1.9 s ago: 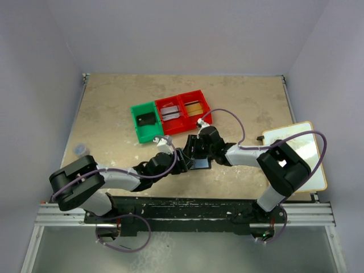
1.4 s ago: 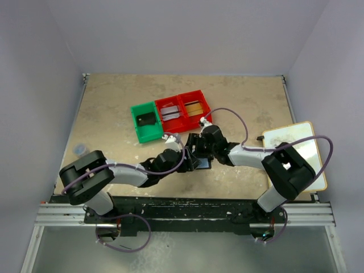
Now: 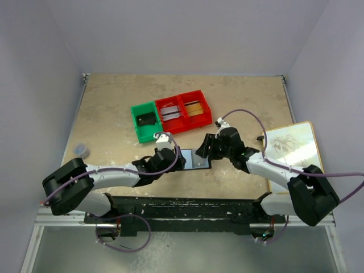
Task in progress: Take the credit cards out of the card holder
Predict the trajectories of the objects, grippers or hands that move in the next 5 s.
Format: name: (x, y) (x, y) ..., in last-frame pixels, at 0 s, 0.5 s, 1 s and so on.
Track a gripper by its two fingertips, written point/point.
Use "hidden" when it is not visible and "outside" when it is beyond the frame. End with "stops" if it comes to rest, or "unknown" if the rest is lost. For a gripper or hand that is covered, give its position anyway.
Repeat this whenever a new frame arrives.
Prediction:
black credit card: (200, 159) (200, 159) (200, 159) (201, 159) (199, 158) (194, 156) (189, 158) (187, 159) stops
robot's left gripper: (174, 160)/(185, 160) (172, 163)/(181, 162) (175, 165)/(182, 165) (178, 166)/(181, 166) (178, 167)/(179, 167) (178, 167)/(179, 167) (178, 166)/(179, 166) (177, 162)/(180, 162) (183, 157)/(187, 157) (173, 161)/(184, 161) (167, 163)/(178, 162)
robot's right gripper: (196, 152)/(205, 153) (197, 157)/(204, 157) (196, 157)/(204, 157) (198, 155)/(205, 156) (195, 156)/(202, 157) (188, 153)/(194, 153) (185, 157)/(189, 157) (187, 153)/(193, 154) (190, 156)/(195, 157) (188, 157)/(193, 158) (187, 163)/(191, 164)

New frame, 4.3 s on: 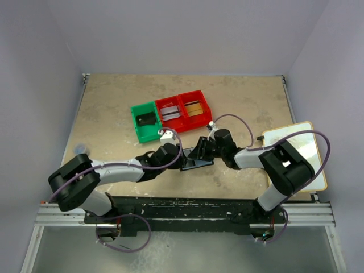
robot's left gripper: (179, 159)/(187, 159) (168, 161)/(179, 160) (168, 163)/(179, 162) (178, 159)/(185, 158) (180, 157)/(184, 157) (183, 159)/(185, 158) (179, 160)/(180, 160) stops
robot's right gripper: (188, 156)/(193, 157) (186, 160)/(191, 161) (189, 167)/(194, 168) (191, 160)/(196, 161) (190, 159)/(194, 160) (190, 158)/(194, 160) (189, 158)/(192, 159) (189, 158)/(192, 159) (191, 161)/(192, 161) (192, 158)/(193, 159) (192, 158)/(192, 158)

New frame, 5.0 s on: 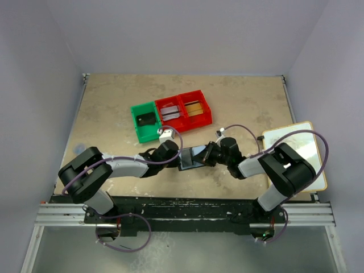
black credit card: (187, 159) (190, 158) (192, 157) (192, 157) (191, 158) (192, 157) (193, 156) (192, 157) (191, 157) (194, 155) (196, 154)
robot's left gripper: (180, 160)/(181, 160) (177, 160)/(186, 160) (189, 159)/(194, 159) (186, 159)/(191, 159) (183, 159)/(187, 159) (185, 159)/(189, 159) (188, 159)/(191, 158) (185, 160)/(188, 160) (185, 160)/(188, 160) (184, 161)/(188, 160) (177, 162)/(185, 161)
robot's right gripper: (192, 158)/(192, 158) (198, 157)/(198, 157) (197, 157)/(197, 157) (196, 158)/(197, 158) (195, 157)/(196, 158) (196, 158)/(196, 158) (194, 156)/(195, 157) (196, 156)/(197, 157) (195, 155)/(195, 155) (197, 152)/(197, 152) (200, 152)/(200, 152)

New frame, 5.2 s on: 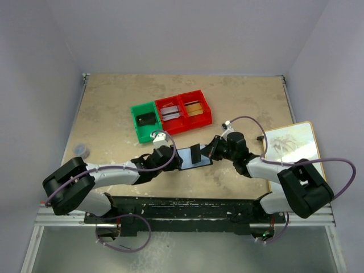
black credit card: (196, 154) (196, 155) (196, 155) (196, 155) (196, 155) (196, 155) (193, 153) (190, 151) (179, 145) (164, 135) (150, 125)
robot's left gripper: (173, 161)/(182, 160) (180, 158)/(188, 158) (191, 160)/(196, 160) (192, 161)/(195, 161) (192, 161)/(195, 161) (191, 161)/(194, 161) (183, 158)/(187, 158) (156, 151)/(168, 148) (128, 157)/(143, 149) (112, 165)/(125, 153) (106, 160)/(119, 147)
robot's right gripper: (199, 151)/(199, 151) (199, 152)/(199, 152) (198, 153)/(198, 153) (195, 152)/(196, 153) (195, 153)/(195, 153) (195, 155)/(195, 155) (198, 151)/(198, 151) (196, 148)/(196, 148) (183, 147)/(183, 147) (167, 131)/(167, 131) (147, 123)/(147, 123)

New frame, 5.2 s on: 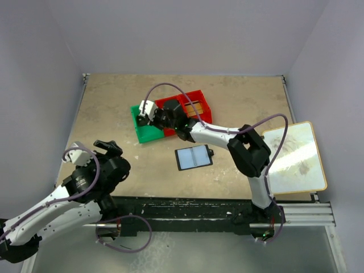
robot's right gripper: (148, 119)/(148, 119) (145, 115)/(145, 115) (147, 115)/(147, 115) (147, 113)/(147, 111) (148, 119)/(148, 115) (144, 110)/(144, 110) (153, 126)/(153, 126) (153, 126)/(153, 126) (152, 126)/(152, 126) (151, 128)/(151, 128) (151, 125)/(152, 124)

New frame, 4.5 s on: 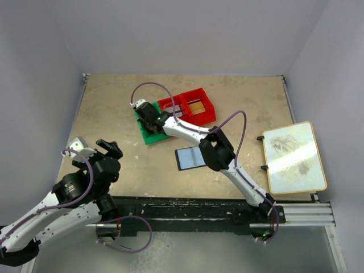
robot's left gripper: (99, 154)/(115, 142) (99, 154)/(114, 142) (99, 154)/(115, 142) (100, 154)/(116, 142) (105, 152)/(123, 142) (111, 152)/(130, 144) (111, 152)/(131, 144) (112, 152)/(131, 144) (113, 152)/(132, 144) (117, 152)/(136, 145) (141, 155)/(159, 151)
robot's right gripper: (151, 128)/(151, 128) (152, 124)/(152, 124) (151, 121)/(152, 120) (147, 110)/(150, 108) (167, 128)/(176, 125) (177, 148)/(188, 146) (178, 156)/(190, 153) (179, 155)/(189, 153) (183, 154)/(188, 153) (180, 154)/(186, 153) (185, 146)/(197, 145)

